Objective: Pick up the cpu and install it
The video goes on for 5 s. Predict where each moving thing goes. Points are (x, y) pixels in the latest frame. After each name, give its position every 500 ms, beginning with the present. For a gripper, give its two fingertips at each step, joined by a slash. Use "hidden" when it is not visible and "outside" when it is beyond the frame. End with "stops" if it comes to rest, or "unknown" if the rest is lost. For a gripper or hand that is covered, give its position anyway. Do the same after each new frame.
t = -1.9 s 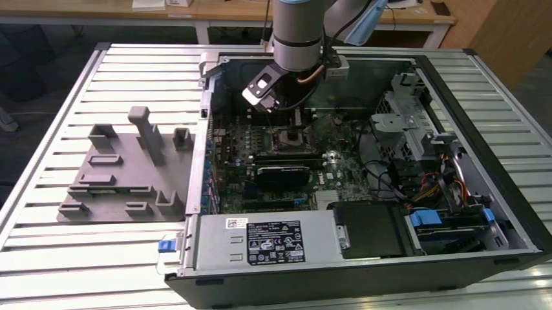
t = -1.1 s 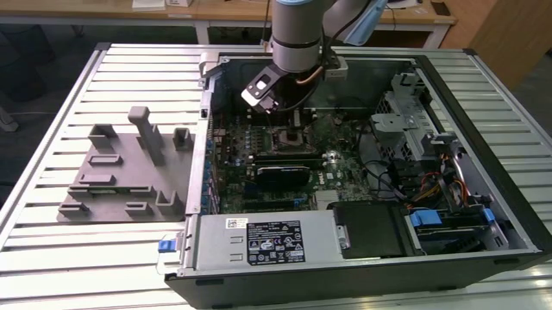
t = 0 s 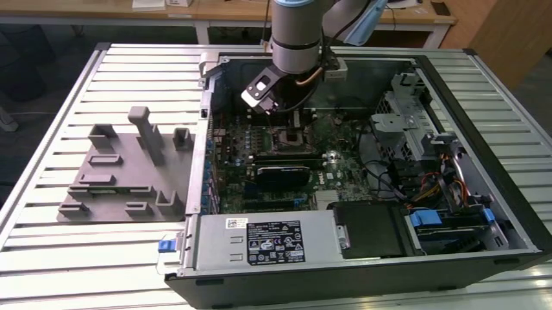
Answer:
gripper: (290, 142)/(290, 142) (290, 141)/(290, 141) (291, 139)/(290, 139) (291, 134)/(291, 134) (292, 128)/(292, 128) (294, 123)/(293, 123) stops

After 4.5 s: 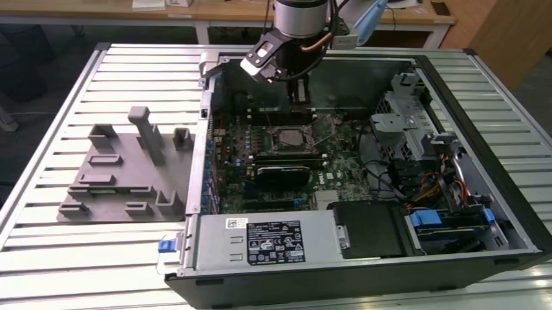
gripper: (294, 122)/(294, 122) (297, 121)/(297, 121) (299, 120)/(299, 120) (301, 120)/(301, 120) (303, 119)/(303, 119) (305, 119)/(305, 118) (307, 118)/(307, 118) (310, 117)/(310, 117) (314, 116)/(313, 116) (317, 115)/(317, 115) (320, 115)/(320, 114)

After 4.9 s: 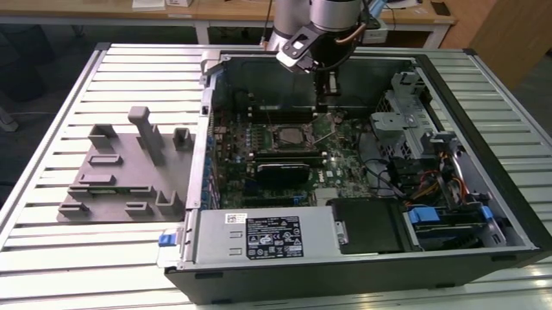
gripper: (319, 115)/(319, 114) (322, 114)/(322, 114) (323, 115)/(323, 115) (324, 119)/(324, 118) (328, 119)/(328, 119) (334, 120)/(333, 119) (336, 121)/(336, 121) (340, 122)/(340, 122) (341, 124)/(341, 124) stops

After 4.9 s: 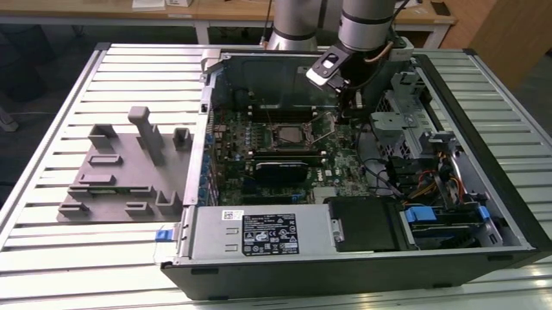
metal CPU socket cover: (323, 127) (322, 127) (321, 126) (318, 125) (315, 124) (312, 124) (308, 124) (299, 126) (294, 130) (291, 134) (291, 134)
gripper: (341, 127)/(341, 127) (339, 127)/(339, 127) (335, 126)/(334, 125) (330, 124)/(330, 124) (326, 123)/(325, 123) (321, 123)/(321, 123) (316, 124)/(316, 123) (312, 124)/(311, 124) (310, 124)/(310, 124) stops

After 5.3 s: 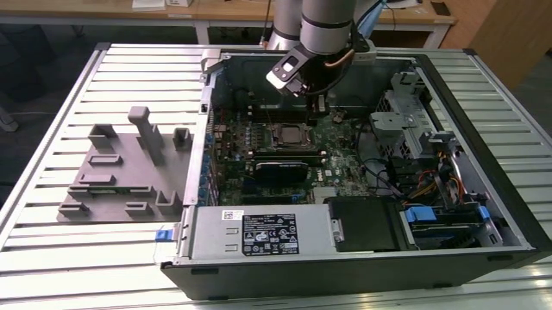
gripper: (309, 128)/(309, 128) (309, 128)/(309, 128) (305, 130)/(305, 130) (300, 133)/(300, 133) (294, 135)/(294, 135) stops

